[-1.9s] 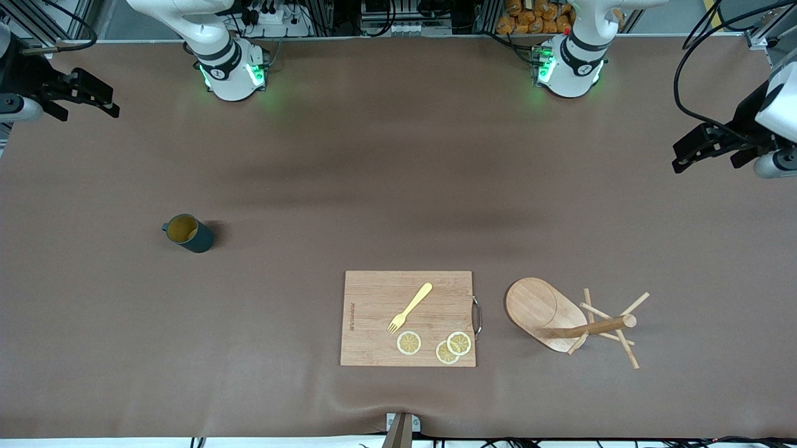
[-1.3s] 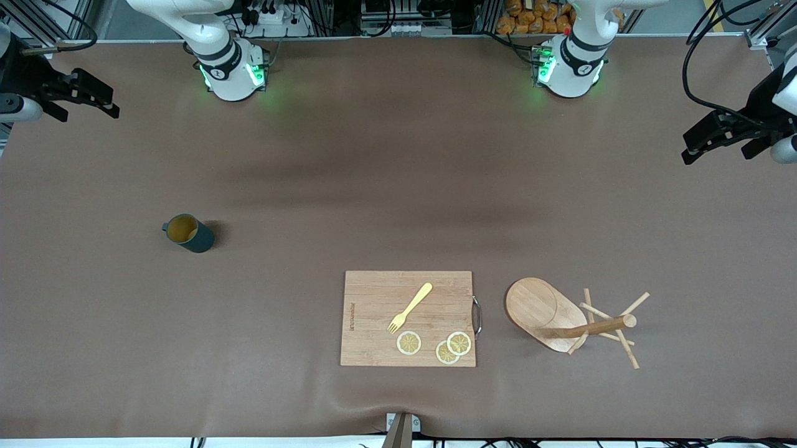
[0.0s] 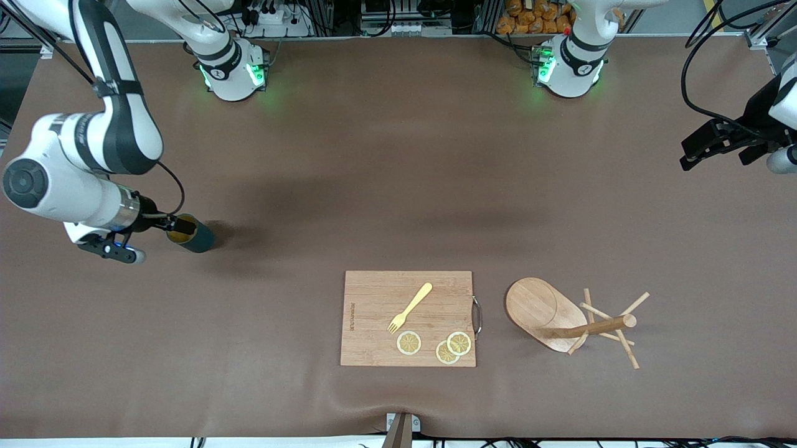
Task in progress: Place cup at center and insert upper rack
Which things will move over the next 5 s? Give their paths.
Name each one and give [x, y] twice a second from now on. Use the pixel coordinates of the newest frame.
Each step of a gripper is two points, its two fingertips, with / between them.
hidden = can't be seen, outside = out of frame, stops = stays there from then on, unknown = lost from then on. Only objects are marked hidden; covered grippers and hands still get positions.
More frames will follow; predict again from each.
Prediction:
dark teal mug: [188, 233] [189, 233] [191, 233] [195, 233] [211, 224] [222, 218] hidden hidden hidden hidden hidden
robot's left gripper: [685, 167]/[739, 161] [690, 167]/[744, 161] [689, 170]/[743, 163] [686, 172]/[740, 166] [679, 175]/[732, 170] [681, 176]/[734, 170] [682, 176]/[735, 170] [679, 176]/[732, 170] [672, 176]/[725, 171] [648, 176]/[700, 172] [624, 178]/[675, 174]
robot's right gripper: [157, 219]/[190, 229] [173, 231]/[204, 242] [189, 233]/[210, 241] [199, 238]/[201, 238] [206, 231]/[208, 232] [266, 207]/[267, 208] [355, 178]/[357, 179] [395, 179]/[396, 180] [405, 176]/[406, 177] [412, 173]/[413, 174] [412, 172]/[418, 176]

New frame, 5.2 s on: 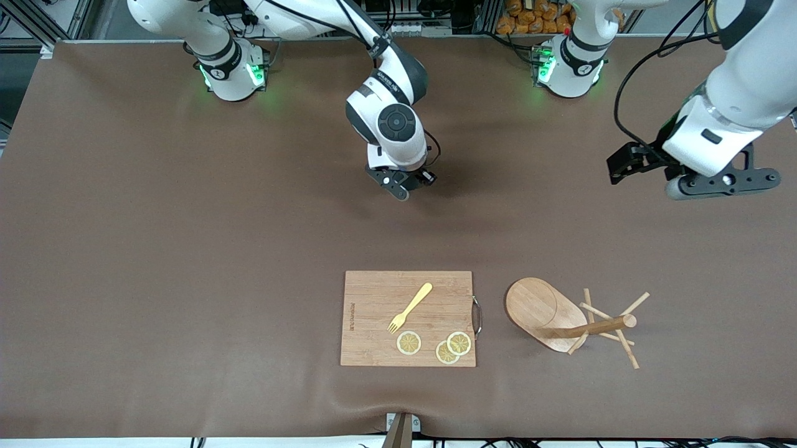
robot's left gripper: [613, 180]/[663, 176] [588, 179]/[636, 171] [521, 170]/[564, 153] [447, 181]/[486, 160] [380, 193]/[414, 172] [354, 176]/[382, 155] [358, 166]/[381, 143] [372, 172]/[389, 147] [381, 174]/[396, 149] [386, 172]/[396, 155] [387, 169]/[393, 160]
robot's right gripper: [409, 169]/[421, 179] [384, 169]/[412, 187] [306, 179]/[341, 193] [214, 180]/[254, 188] [147, 153]/[190, 153] [117, 137]/[163, 135] [109, 138]/[153, 137] [106, 131]/[151, 130] stops

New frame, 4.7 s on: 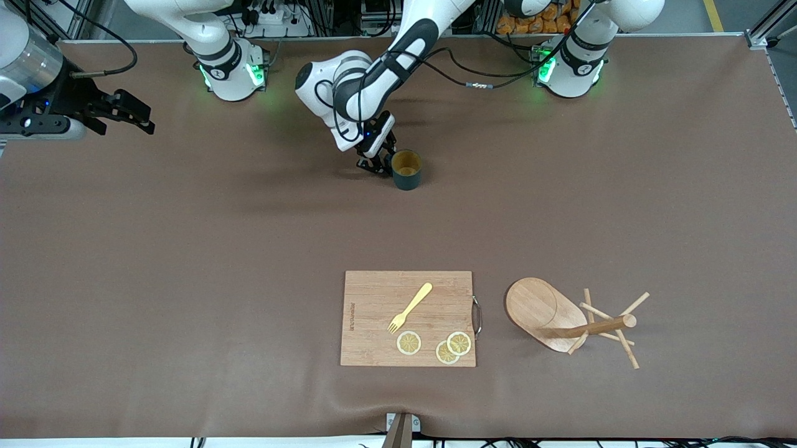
dark teal mug: [405, 169] [404, 172] [405, 178] [428, 193] [466, 214] [517, 239] [543, 258] [554, 272] [556, 282] [558, 292] [564, 298]
robot's left gripper: [387, 171]/[395, 157] [388, 168]/[391, 162] [384, 175]/[388, 169] [399, 190]/[402, 183] [439, 206]/[442, 197] [491, 230]/[494, 220] [553, 254]/[554, 244] [548, 264]/[549, 254] [571, 284]/[571, 274] [561, 283]/[561, 274] [558, 292]/[557, 283]

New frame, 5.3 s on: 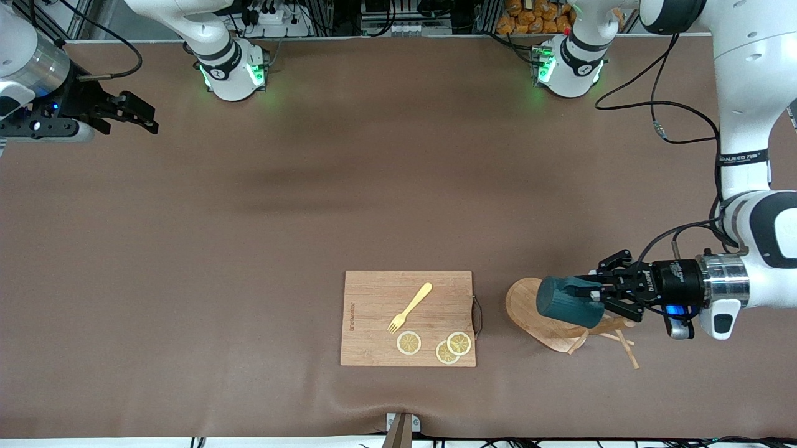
dark teal mug: [570, 301] [582, 300] [584, 305] [587, 310] [585, 313] stops
robot's left gripper: [575, 292]/[574, 282] [590, 290]/[588, 281] [594, 295]/[592, 287] [598, 300]/[595, 291] [594, 302]/[591, 293] [592, 303]/[589, 295] [594, 306]/[590, 298] [600, 309]/[594, 296] [623, 322]/[604, 282] [656, 295]/[637, 252] [684, 238]/[671, 200]

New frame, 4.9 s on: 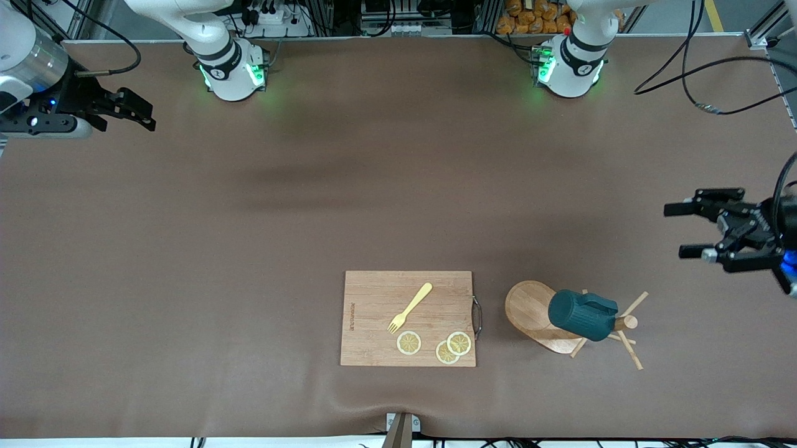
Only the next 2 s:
robot's left gripper: [679, 253]/[663, 213] [662, 203]/[670, 172] [651, 188]/[685, 162] [664, 181]/[709, 166] [678, 172]/[729, 160]

